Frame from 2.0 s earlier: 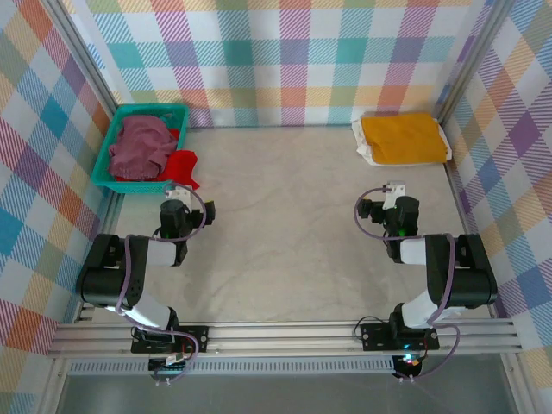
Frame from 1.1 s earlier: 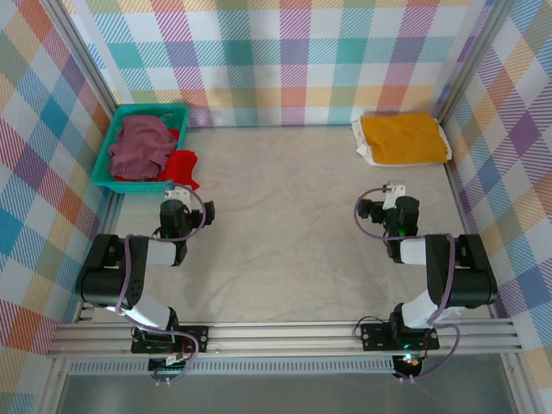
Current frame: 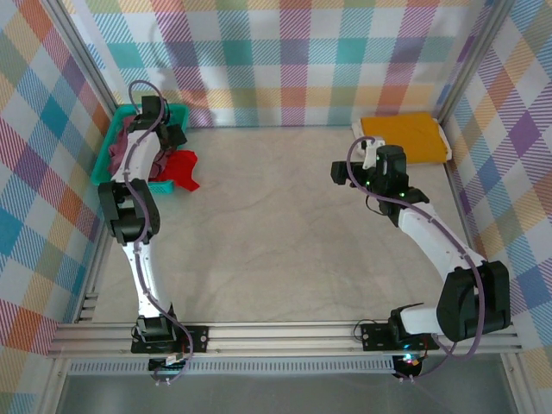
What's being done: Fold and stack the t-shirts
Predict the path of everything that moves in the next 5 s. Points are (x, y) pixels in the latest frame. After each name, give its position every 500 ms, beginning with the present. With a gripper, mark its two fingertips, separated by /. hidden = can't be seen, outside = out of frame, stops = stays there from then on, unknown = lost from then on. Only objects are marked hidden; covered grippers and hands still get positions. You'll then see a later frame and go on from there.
mauve t-shirt with star print: (141, 148) (141, 148) (156, 146) (266, 160) (319, 200) (319, 200) (319, 200) (319, 200) (319, 200) (318, 200) (314, 201)
robot's left gripper: (153, 148)/(176, 139) (158, 147)/(158, 147) (136, 84)/(137, 84) (240, 58)/(241, 58) (267, 185)/(293, 188) (267, 244)/(281, 248) (277, 257)/(286, 261) (263, 245)/(263, 245) (268, 260)/(283, 272) (270, 258)/(270, 258) (234, 226)/(234, 227)
robot's right gripper: (337, 165)/(365, 164) (339, 167)/(368, 165) (339, 166)/(368, 165) (346, 157)/(377, 158) (372, 169)/(402, 178) (338, 208)/(358, 213) (342, 196)/(359, 204) (348, 195)/(364, 203) (346, 203)/(361, 210) (347, 207)/(363, 214) (356, 208)/(372, 218)

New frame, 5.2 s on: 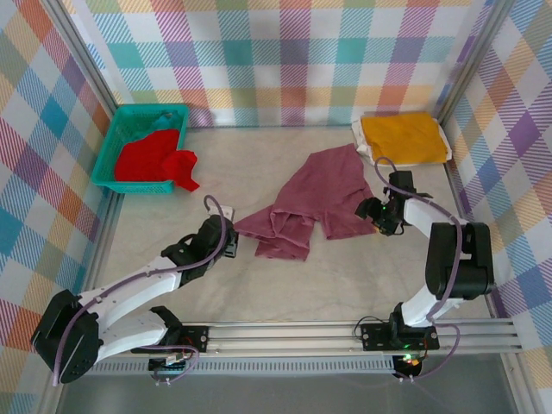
mauve t-shirt with star print: (312, 202) (303, 205) (294, 207) (287, 209) (286, 209) (286, 213) (288, 221) (275, 229) (211, 237) (216, 251) (219, 255)
robot's left gripper: (227, 231)/(227, 231) (203, 228)/(203, 228) (189, 214)/(190, 214) (194, 222)/(194, 222) (199, 224)/(199, 224) (188, 221)/(189, 221) (179, 213)/(180, 213) (155, 179)/(155, 179) (178, 129)/(178, 129) (192, 177)/(192, 177) (180, 200)/(180, 200)
robot's right gripper: (359, 215)/(375, 226) (361, 221)/(362, 221) (372, 198)/(376, 201) (344, 227)/(357, 235) (338, 229)/(338, 229) (346, 206)/(347, 206) (360, 192)/(360, 192) (417, 169)/(418, 169) (412, 123)/(413, 123) (300, 236)/(308, 235) (262, 290)/(271, 285)

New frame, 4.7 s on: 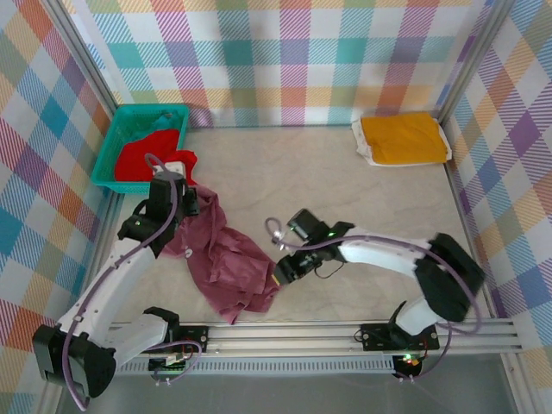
mauve t-shirt with star print: (218, 254) (219, 255) (219, 255) (219, 255) (226, 256) (241, 254) (259, 251) (264, 255) (268, 259) (271, 263) (271, 263)
robot's left gripper: (183, 191)/(183, 191) (180, 204)/(181, 204) (180, 208)/(181, 208) (180, 211)/(181, 211) (180, 212)/(180, 212) (171, 207)/(171, 207) (172, 210)/(172, 210) (159, 210)/(159, 210) (187, 228)/(187, 228) stops
robot's right gripper: (276, 278)/(284, 273) (254, 284)/(265, 281) (256, 285)/(268, 284) (253, 284)/(262, 283) (258, 284)/(258, 284) (310, 225)/(310, 225) (345, 233)/(346, 233) (377, 211)/(378, 211) (350, 234)/(351, 234) (328, 248)/(336, 249) (316, 268)/(328, 265)

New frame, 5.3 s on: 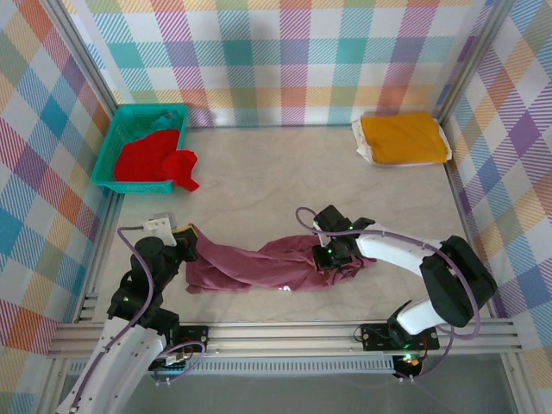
mauve t-shirt with star print: (271, 263) (269, 249) (277, 225) (290, 201) (288, 204) stops
robot's left gripper: (191, 228)/(191, 227) (181, 217)/(181, 217) (161, 182)/(161, 182) (193, 128)/(194, 129) (171, 147)/(193, 144) (220, 253)/(236, 250) (239, 281)/(253, 277) (221, 287)/(229, 284) (209, 275)/(216, 272) (221, 281)/(225, 278) (194, 285)/(202, 279)
robot's right gripper: (318, 264)/(319, 264) (346, 218)/(346, 218) (405, 165)/(406, 165) (342, 70)/(346, 69) (328, 122)/(356, 117) (345, 229)/(364, 233) (343, 231)/(360, 237) (342, 230)/(359, 236) (337, 252)/(339, 253) (341, 254)/(342, 254) (367, 253)/(367, 253)

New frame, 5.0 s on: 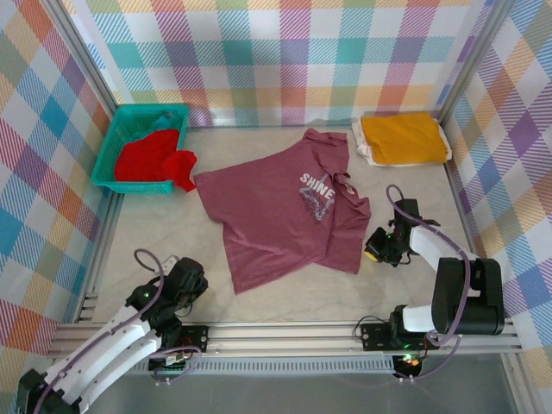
mauve t-shirt with star print: (288, 208) (288, 208) (286, 208) (284, 209) (279, 210) stops
robot's left gripper: (195, 285)/(200, 281) (224, 285)/(241, 279) (240, 286)/(253, 282) (234, 286)/(234, 286) (207, 272)/(207, 272) (205, 274)/(205, 274) (204, 275)/(205, 275) (205, 274)/(205, 274) (203, 275)/(204, 274) (190, 267)/(190, 267) (180, 272)/(180, 271)
robot's right gripper: (367, 253)/(368, 253) (361, 246)/(362, 247) (361, 244)/(362, 245) (359, 243)/(361, 245) (338, 260)/(345, 264) (323, 276)/(332, 282) (313, 277)/(321, 284) (312, 283)/(322, 291) (318, 290)/(319, 291) (357, 270)/(357, 271) (371, 264)/(371, 264)

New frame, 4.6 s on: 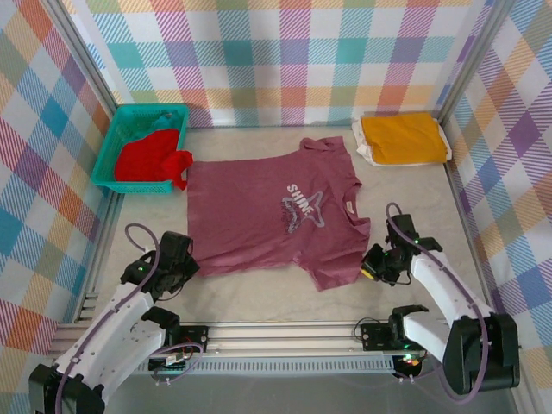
mauve t-shirt with star print: (279, 214) (278, 213) (277, 212) (276, 205) (276, 201) (276, 209) (277, 222) stops
robot's left gripper: (186, 269)/(186, 268) (179, 272)/(179, 271) (178, 269)/(178, 269) (176, 256)/(177, 256) (177, 237)/(178, 237) (177, 249)/(180, 247) (178, 266)/(187, 257) (182, 293)/(193, 281) (180, 297)/(192, 285) (181, 295)/(188, 287) (184, 280)/(184, 280)
robot's right gripper: (363, 270)/(364, 271) (372, 258)/(373, 258) (377, 249)/(377, 249) (374, 231)/(374, 231) (372, 212)/(373, 212) (375, 233)/(376, 234) (371, 242)/(376, 247) (350, 253)/(357, 258) (345, 249)/(353, 254) (344, 248)/(353, 254) (347, 276)/(359, 283)

